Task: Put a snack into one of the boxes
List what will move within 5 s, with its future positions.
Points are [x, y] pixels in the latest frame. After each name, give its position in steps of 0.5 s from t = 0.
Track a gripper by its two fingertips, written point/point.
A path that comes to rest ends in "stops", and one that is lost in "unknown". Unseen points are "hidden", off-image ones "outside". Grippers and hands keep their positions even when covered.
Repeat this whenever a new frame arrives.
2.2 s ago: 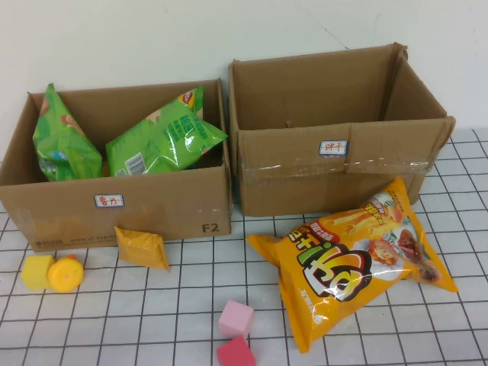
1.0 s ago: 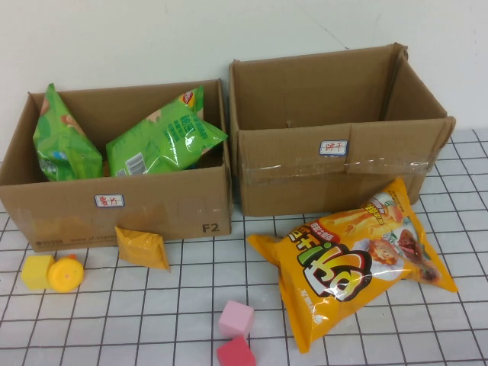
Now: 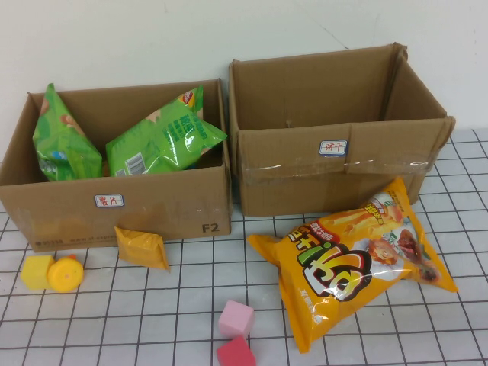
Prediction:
small orange snack packet: [142, 248] [142, 248] [142, 248] [142, 248] [142, 248] [142, 252] [141, 261] stops
robot's left gripper: outside outside outside [39, 319]/[39, 319] [94, 249]/[94, 249] [150, 249]/[193, 241] [164, 254]/[207, 242] [163, 284]/[197, 279] [143, 261]/[178, 261] [137, 263]/[181, 262] [139, 255]/[183, 255]

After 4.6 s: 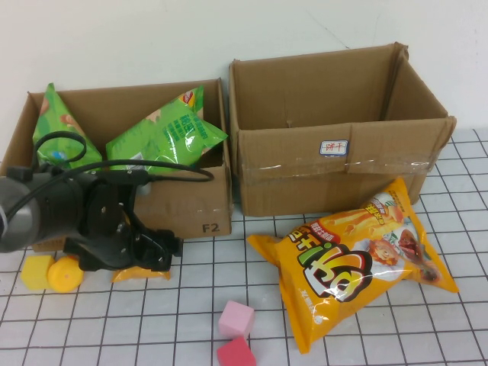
small orange snack packet: [142, 262] [143, 262] [143, 268] [138, 281] [153, 292] [191, 270] [239, 163] [289, 67] hidden hidden hidden
robot's left gripper: [138, 260]/[182, 260] [139, 260]/[182, 260] [142, 270]/[178, 269] [142, 277]/[171, 276] [143, 296]/[174, 299] [191, 280]/[223, 288] [243, 174]/[277, 178] [300, 60]/[334, 64] [296, 87]/[345, 99] [281, 73]/[284, 74] outside

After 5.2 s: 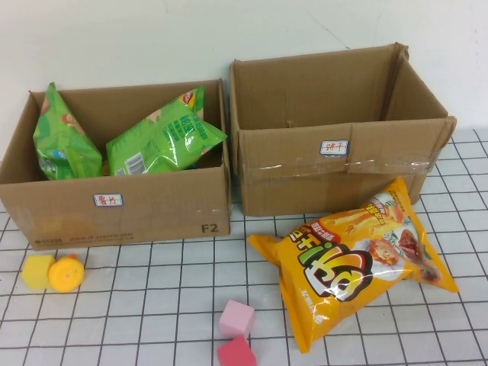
large orange chip bag: [351, 261] [351, 261] [351, 261] [351, 261] [351, 261] [350, 261] [349, 262] [346, 262] [336, 265] [321, 267] [334, 213]
pink cube: [236, 319] [236, 319] [236, 319] [236, 319] [236, 319] [236, 319] [236, 319] [236, 319] [237, 323] [238, 338] [242, 346]
red cube: [236, 355] [236, 355] [236, 355] [236, 355] [236, 355] [236, 355] [236, 355] [236, 355] [236, 357] [238, 364] [244, 364]
robot's left gripper: outside [107, 20]/[107, 20] [98, 159]/[99, 159] [102, 214]/[102, 214] [101, 232]/[101, 232] [101, 233]/[101, 233] [100, 235]/[100, 235] [92, 249]/[93, 249] [95, 244]/[95, 244] [94, 246]/[94, 246] [51, 221]/[51, 221]
robot's right gripper: outside outside outside [486, 276]/[486, 276] [423, 292]/[447, 312] [426, 246]/[448, 278] [419, 263]/[439, 298] [406, 240]/[425, 272] [407, 247]/[409, 248] [380, 233]/[380, 233] [393, 167]/[393, 167]

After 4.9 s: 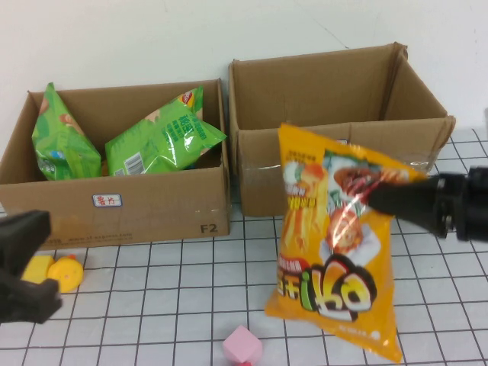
large orange chip bag: [339, 239] [303, 119] [219, 68] [176, 83] [142, 94] [145, 94] stops
robot's left gripper: [63, 226]/[63, 226] outside outside outside outside outside outside outside outside [9, 307]/[9, 307] [15, 308]/[15, 308]
robot's right gripper: [390, 190]/[390, 190] [393, 30]/[393, 30] outside outside [157, 10]/[189, 24] outside outside [332, 74]/[333, 73] [415, 163]/[415, 163] outside outside

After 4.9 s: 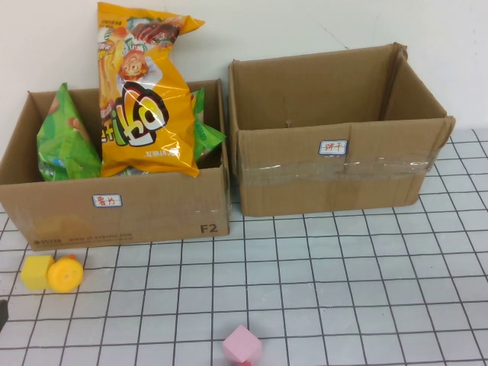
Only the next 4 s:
robot's left gripper: [15, 308]/[15, 308] [15, 308]/[15, 308] [0, 325]/[1, 325] outside outside outside stops

